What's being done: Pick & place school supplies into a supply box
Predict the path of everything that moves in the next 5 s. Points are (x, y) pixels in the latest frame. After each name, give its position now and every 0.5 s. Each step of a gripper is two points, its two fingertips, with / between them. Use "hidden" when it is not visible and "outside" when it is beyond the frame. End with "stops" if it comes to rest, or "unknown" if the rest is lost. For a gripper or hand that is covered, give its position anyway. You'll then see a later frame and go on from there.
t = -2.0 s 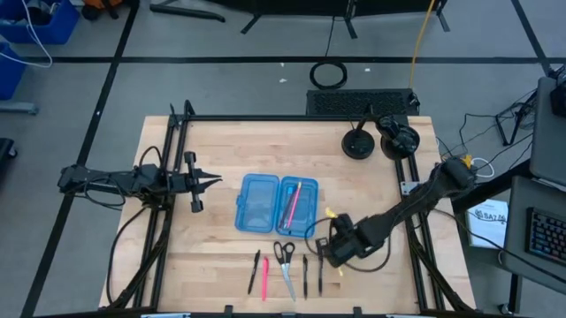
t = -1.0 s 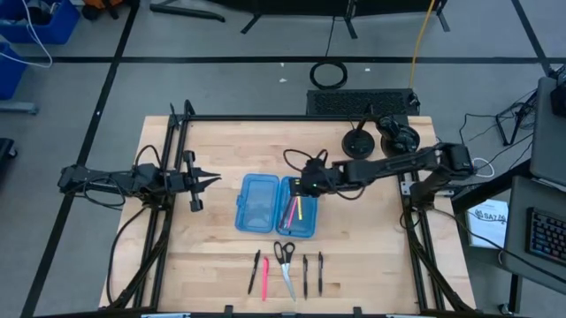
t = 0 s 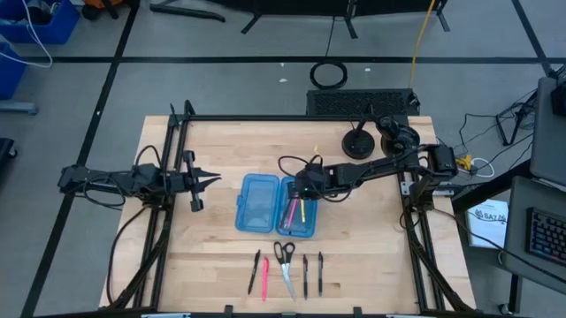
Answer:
robot's right gripper: (298, 192)/(299, 192) (298, 198)/(300, 198) (295, 199)/(299, 199) (290, 194)/(292, 194) (286, 193)/(290, 194) (295, 179)/(299, 179) (313, 178)/(313, 178) (325, 193)/(325, 193) (358, 172)/(358, 172) (353, 184)/(353, 184) (353, 192)/(353, 192)

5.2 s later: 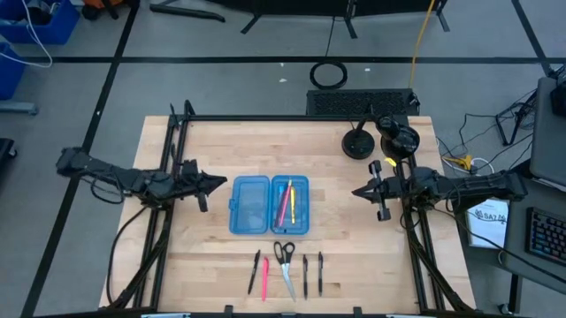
pink marker: (264, 279) hidden hidden hidden hidden hidden (264, 279) (263, 278) (263, 277) hidden (264, 179)
robot's left gripper: (228, 179)/(228, 179) (244, 214)/(244, 214) (258, 259)/(259, 259) (267, 267)/(269, 268) (268, 267)/(275, 269) (262, 263)/(272, 267) (263, 266)/(272, 270) (267, 268)/(269, 269) (265, 260)/(267, 261) (276, 240)/(278, 242) (271, 184)/(272, 187)

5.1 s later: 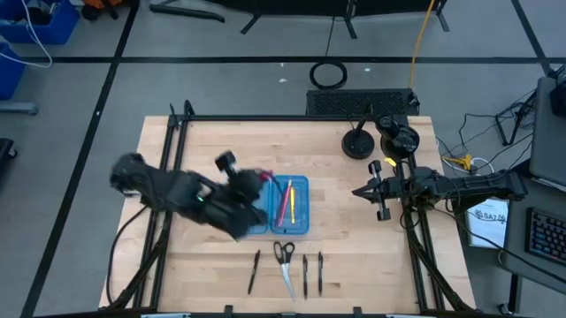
pink marker: (264, 179) (267, 185) (270, 190) (275, 194) (280, 197) (286, 201) (282, 206) stops
robot's left gripper: (265, 173)/(267, 176) (264, 191)/(263, 194) (266, 180)/(267, 182) (286, 182)/(289, 182) (290, 184)/(292, 185) (288, 188)/(290, 189) (286, 188)/(290, 189) (286, 189)/(294, 192) (293, 213)/(297, 221) (278, 247)/(278, 248) (261, 231)/(261, 232)

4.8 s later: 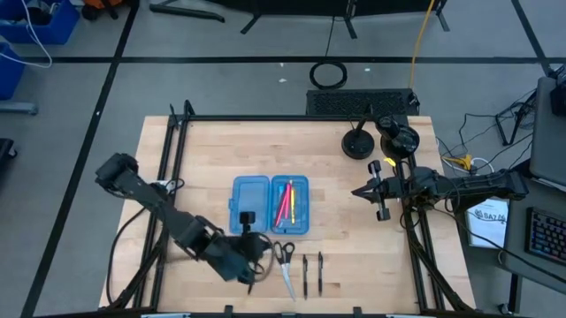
robot's left gripper: (275, 244)/(275, 244) (244, 221)/(244, 221) (240, 207)/(240, 207) (238, 173)/(239, 174) (237, 165)/(237, 165) (239, 169)/(240, 169) stops
robot's right gripper: (353, 191)/(353, 191) (351, 193)/(351, 193) (352, 188)/(352, 188) (333, 194)/(333, 194) (310, 239)/(310, 239) (316, 270)/(318, 269) (317, 277)/(325, 274) (314, 280)/(322, 278) (319, 282)/(327, 280) (328, 280)/(335, 276) (332, 279)/(334, 278)

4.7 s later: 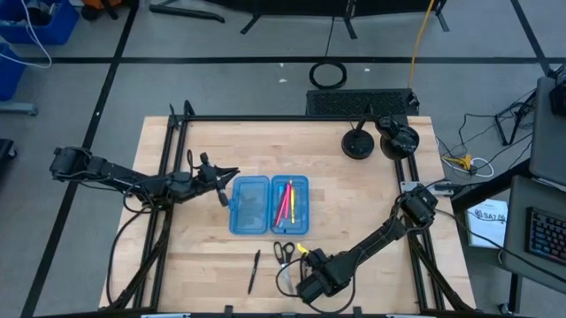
robot's left gripper: (239, 168)/(240, 170) (240, 171)/(241, 173) (240, 171)/(241, 173) (241, 173)/(242, 175) (240, 175)/(241, 177) (241, 178)/(242, 180) (241, 178)/(242, 180) (242, 182)/(243, 184) stops
robot's right gripper: (332, 280)/(337, 277) (327, 278)/(328, 277) (309, 252)/(311, 252) (286, 213)/(287, 212) (285, 209)/(286, 209) (290, 203)/(291, 203) (290, 208)/(295, 207) (289, 198)/(296, 196) (293, 211)/(295, 204) (319, 210)/(319, 210) (346, 188)/(346, 188)

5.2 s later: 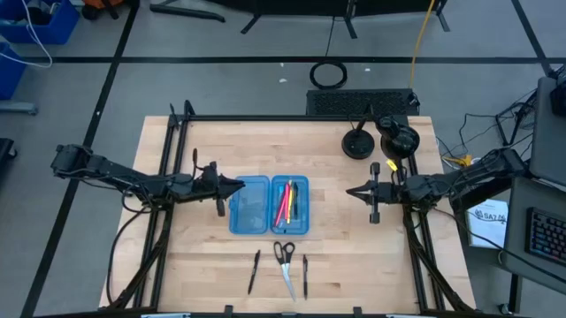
robot's left gripper: (245, 183)/(245, 185) (234, 192)/(234, 192) (242, 238)/(242, 238) (244, 256)/(252, 260) (245, 267)/(256, 274) (247, 275)/(257, 282) (250, 278)/(251, 279) (252, 265)/(253, 266) (237, 221)/(238, 222) (270, 187)/(271, 188) (297, 208)/(298, 209)

